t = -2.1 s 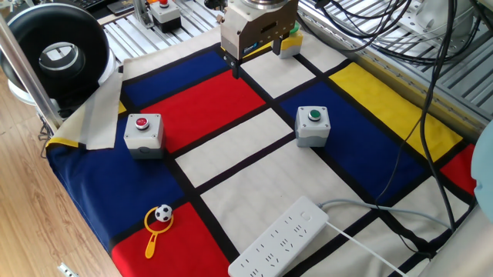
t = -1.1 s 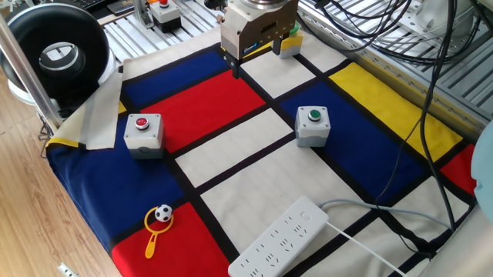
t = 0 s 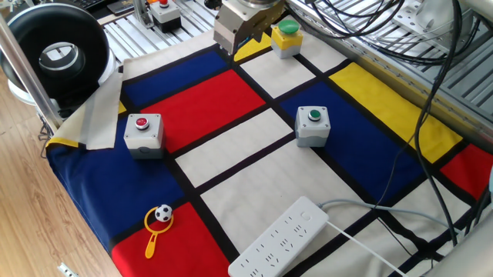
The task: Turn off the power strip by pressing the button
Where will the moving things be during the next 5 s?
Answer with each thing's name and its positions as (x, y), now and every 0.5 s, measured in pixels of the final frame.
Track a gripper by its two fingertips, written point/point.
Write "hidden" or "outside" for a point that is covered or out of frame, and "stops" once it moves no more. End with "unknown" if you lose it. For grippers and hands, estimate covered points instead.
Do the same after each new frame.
gripper: (242, 50)/(244, 49) (241, 49)/(243, 47) (240, 50)/(242, 49) (243, 56)/(246, 54) (251, 68)/(253, 66) (248, 70)/(250, 69) (244, 67)/(247, 66) (241, 65)/(243, 64) (242, 64)/(244, 62) (230, 58)/(232, 56) (229, 63)/(232, 62)

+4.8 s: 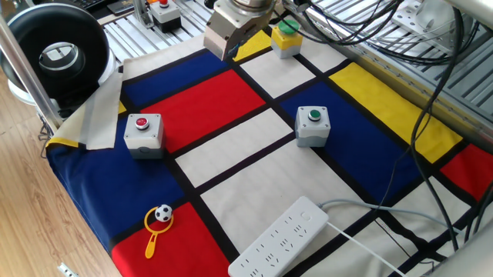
gripper: (229, 56)/(231, 54) (235, 74)/(237, 72) (254, 102)/(256, 101) (271, 126)/(273, 125) (268, 123)/(270, 122) (257, 119)/(259, 118) (259, 139)/(271, 128) (277, 178)/(296, 160) (300, 197)/(319, 178) (306, 205)/(327, 187) (306, 209)/(327, 191)

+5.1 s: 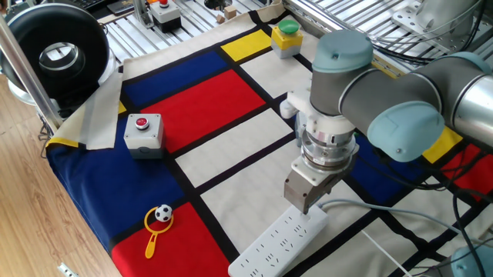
gripper: (306, 210)/(327, 192) (307, 212)/(328, 194) (308, 213)/(329, 196) (308, 214)/(329, 196) (307, 214)/(329, 196) (307, 214)/(329, 196) (307, 214)/(329, 196) (308, 213)/(330, 195) (310, 206)/(331, 188) (298, 182)/(318, 164) (276, 148)/(283, 142)

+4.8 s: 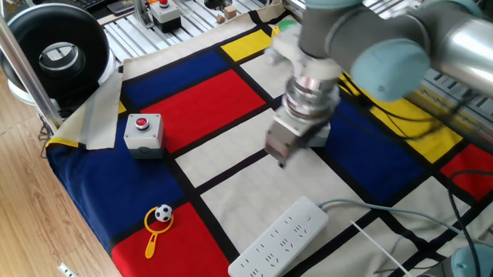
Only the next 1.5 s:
gripper: (282, 164)/(302, 147) (265, 139)/(272, 134) (260, 127)/(263, 126) (264, 123)/(266, 121)

